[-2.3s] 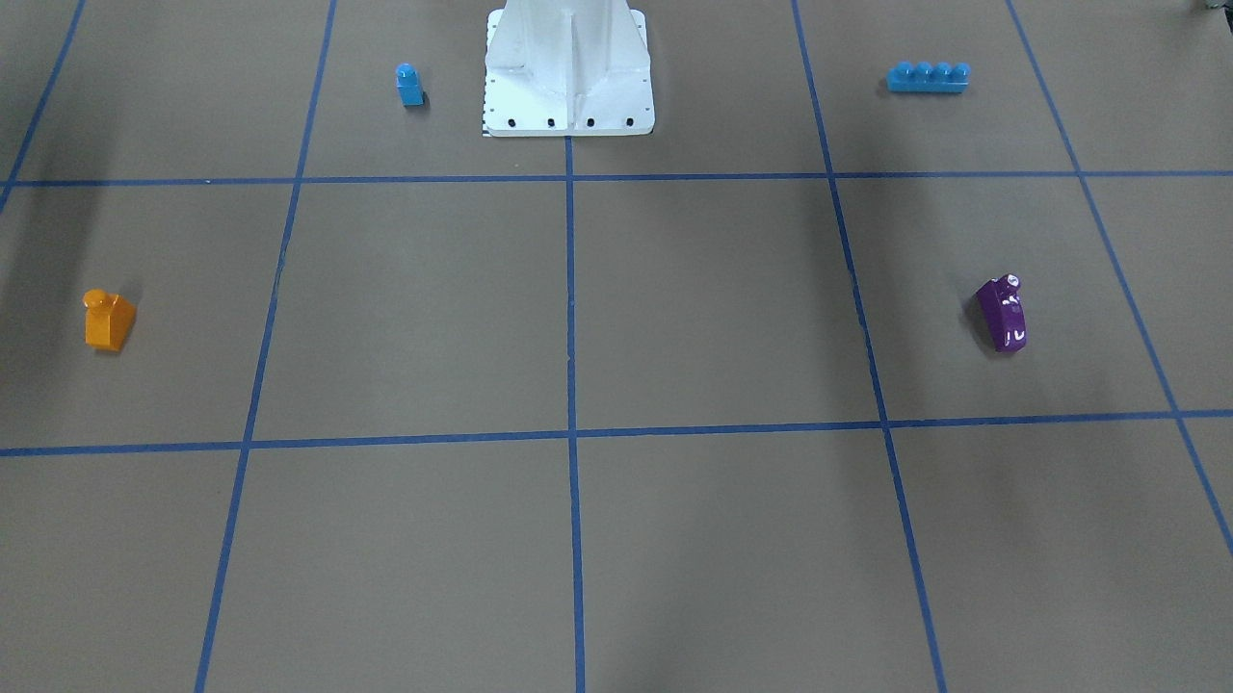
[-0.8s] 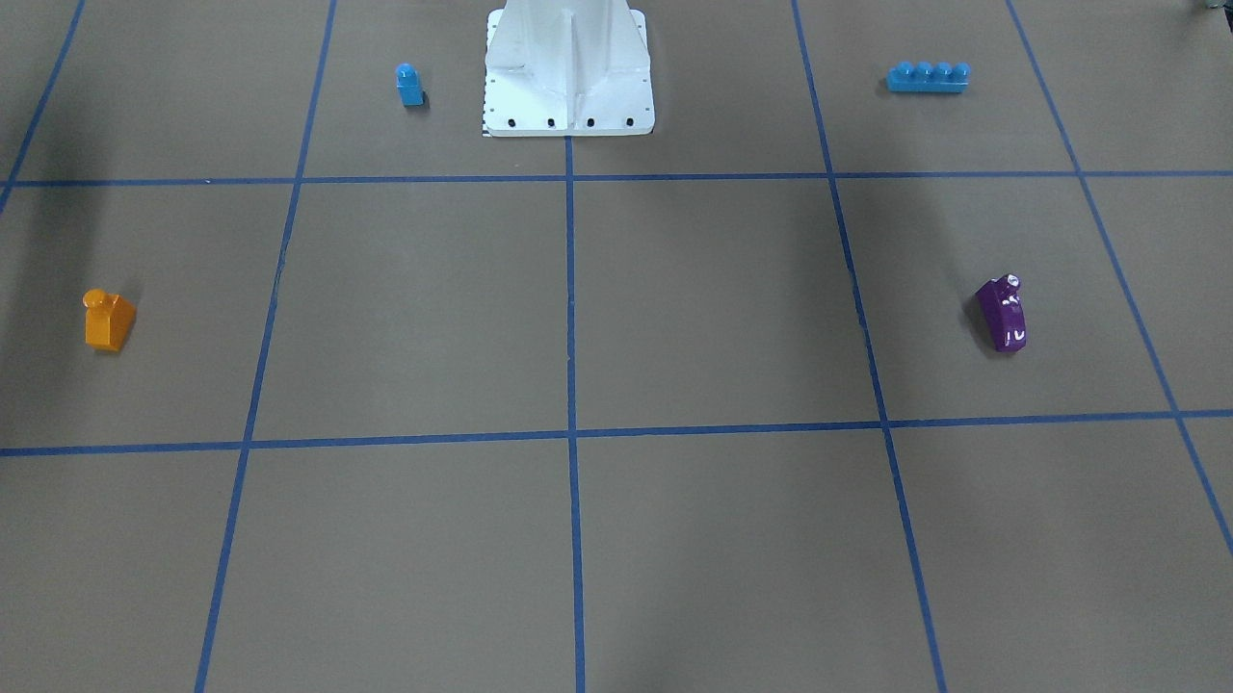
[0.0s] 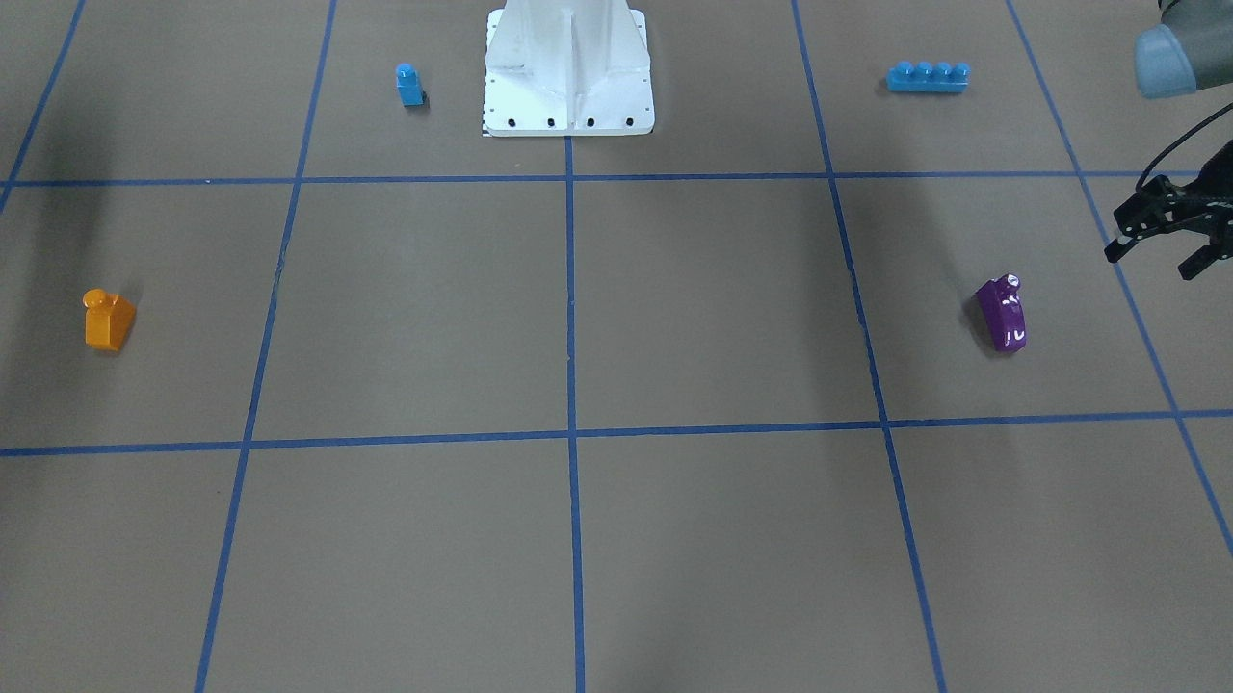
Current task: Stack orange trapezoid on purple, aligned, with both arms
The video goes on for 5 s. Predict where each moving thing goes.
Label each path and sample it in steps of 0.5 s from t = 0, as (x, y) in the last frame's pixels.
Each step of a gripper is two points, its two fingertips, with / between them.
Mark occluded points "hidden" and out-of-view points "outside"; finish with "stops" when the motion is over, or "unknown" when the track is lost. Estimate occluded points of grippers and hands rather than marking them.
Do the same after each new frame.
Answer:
purple trapezoid block: (1002, 314) (1002, 314) (1002, 314) (1002, 314) (1005, 316) (1006, 318) (975, 322) (943, 327) (823, 314) (686, 297) (594, 287)
robot's left gripper: (1182, 275)/(1113, 259) (1091, 290)/(1027, 288) (1049, 297)/(985, 293) (1044, 311)/(980, 306) (1032, 320)/(986, 315) (1021, 321)/(991, 318) (1004, 316)/(981, 313) (941, 328)/(916, 325) (783, 314)/(757, 310) (657, 288)/(632, 286) (599, 289)/(574, 288)

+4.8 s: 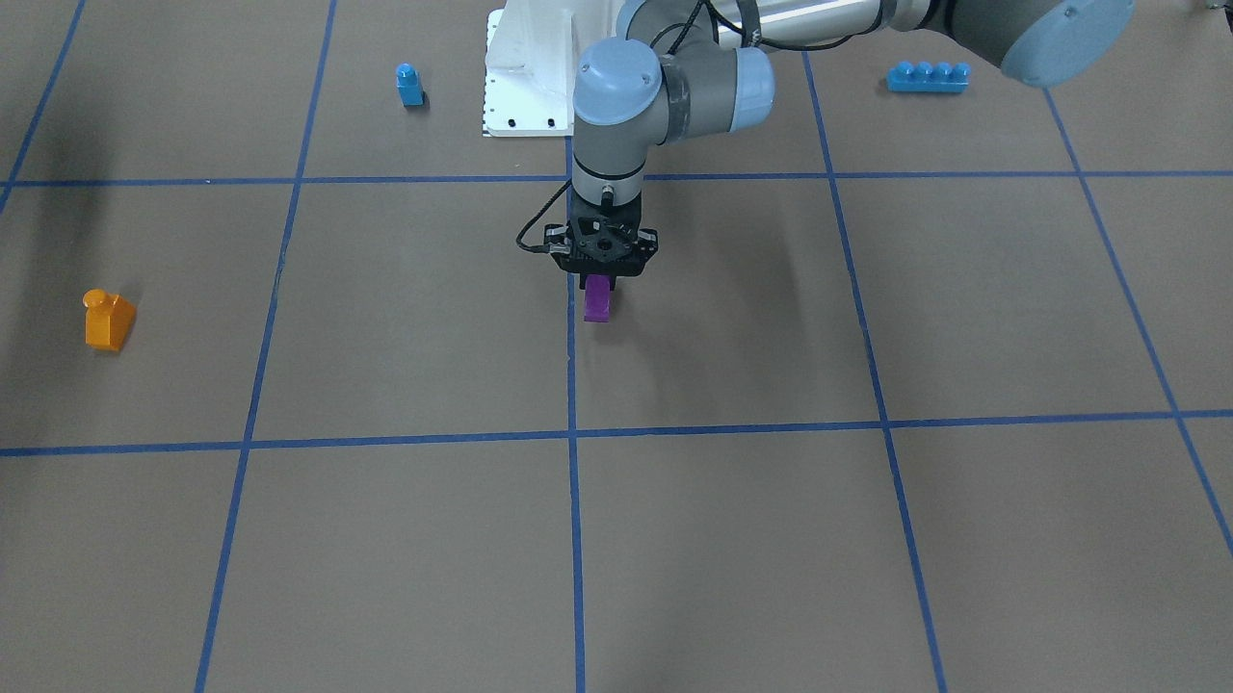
purple trapezoid block: (597, 287) (589, 288) (580, 288) stops
robot's left gripper: (608, 291)/(584, 289) (594, 288)/(570, 287) (586, 292)/(562, 292) (586, 294)/(562, 293) (587, 295)/(563, 295) (585, 295)/(561, 294) (585, 295)/(560, 294) (584, 295)/(560, 294) (583, 295)/(559, 294) (584, 295)/(558, 294) (596, 292)/(546, 291)

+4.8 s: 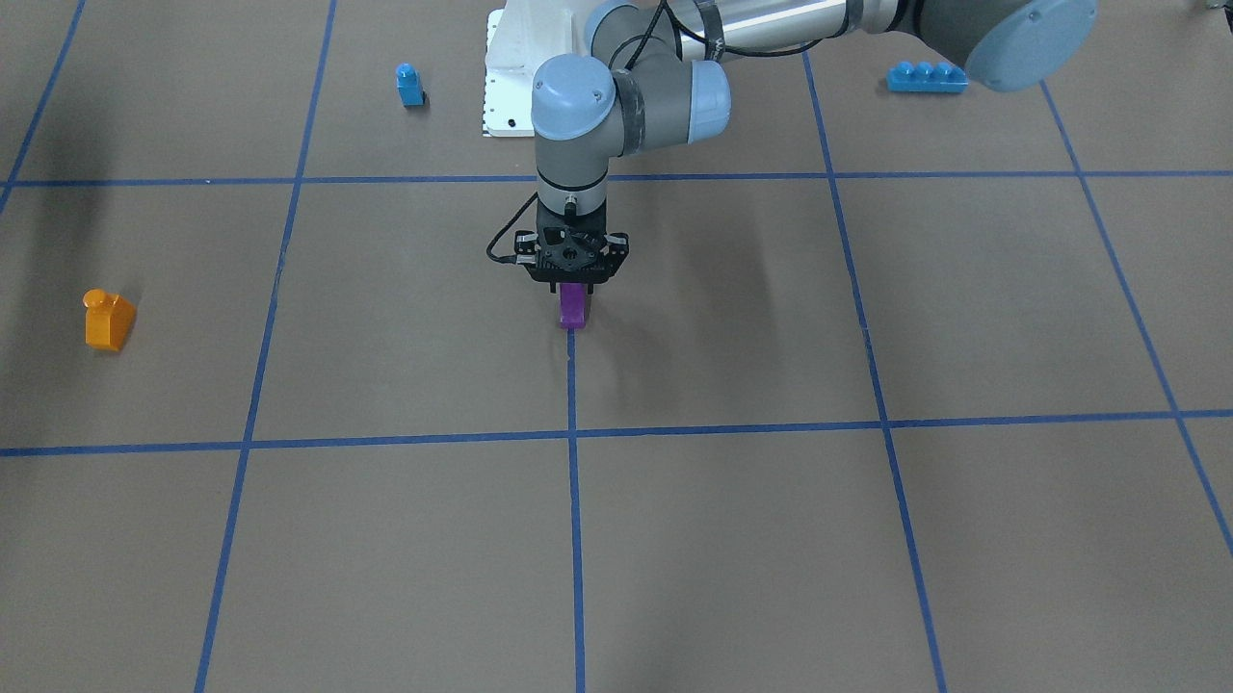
orange trapezoid block: (108, 321) (108, 321) (108, 321) (108, 321) (108, 321) (108, 322) (116, 324) (124, 326) (162, 335) (265, 325) (417, 288)
robot's left gripper: (589, 294)/(553, 293) (609, 285)/(542, 282) (738, 241)/(666, 228) (947, 231)/(869, 206) (1037, 233)/(955, 205) (1041, 233)/(959, 204) (1041, 232)/(958, 204) (1043, 231)/(961, 203) (1104, 231)/(1020, 210) outside/(1194, 211) outside
robot's right gripper: outside outside outside (34, 250)/outside (96, 288)/(20, 289) (122, 313)/(51, 314) (133, 315)/(75, 315) (125, 318)/(99, 318) (189, 336)/(162, 338) (324, 313)/(295, 315) (480, 262)/(453, 263)

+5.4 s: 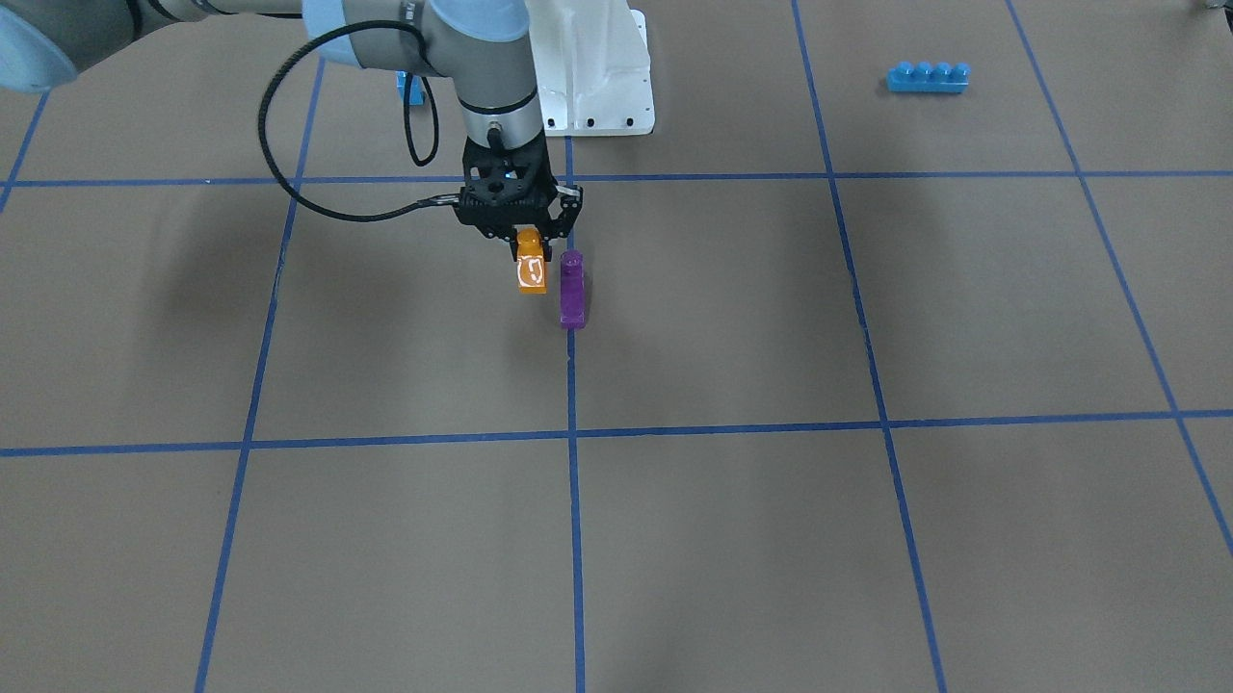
orange trapezoid block: (530, 260) (546, 257) (561, 255) (567, 255) stops
robot's right gripper: (545, 253)/(520, 254) (576, 244)/(552, 245) (573, 248)/(550, 249) (572, 253)/(548, 254) (577, 250)/(554, 252) (580, 249)/(557, 251) (577, 254)/(553, 255) stops

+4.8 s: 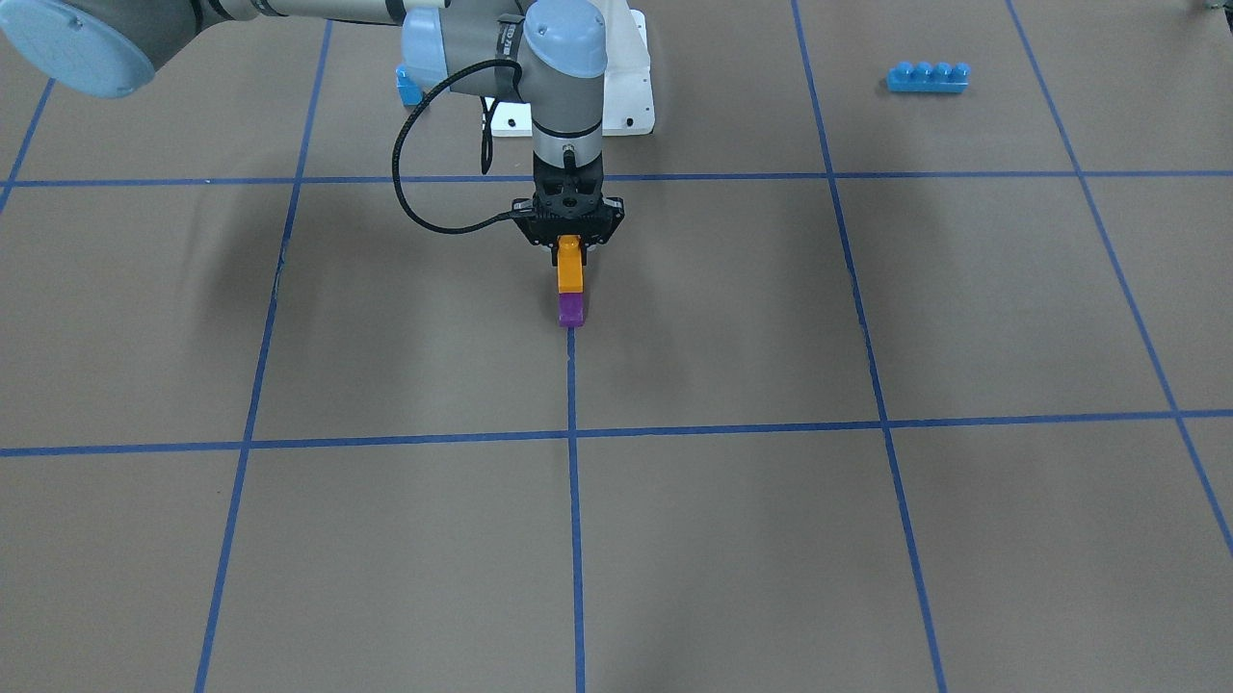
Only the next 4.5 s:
robot's right gripper: (574, 259)/(551, 259) (593, 251)/(535, 253) (552, 256)/(481, 259) (338, 300)/(246, 313) outside outside outside stops

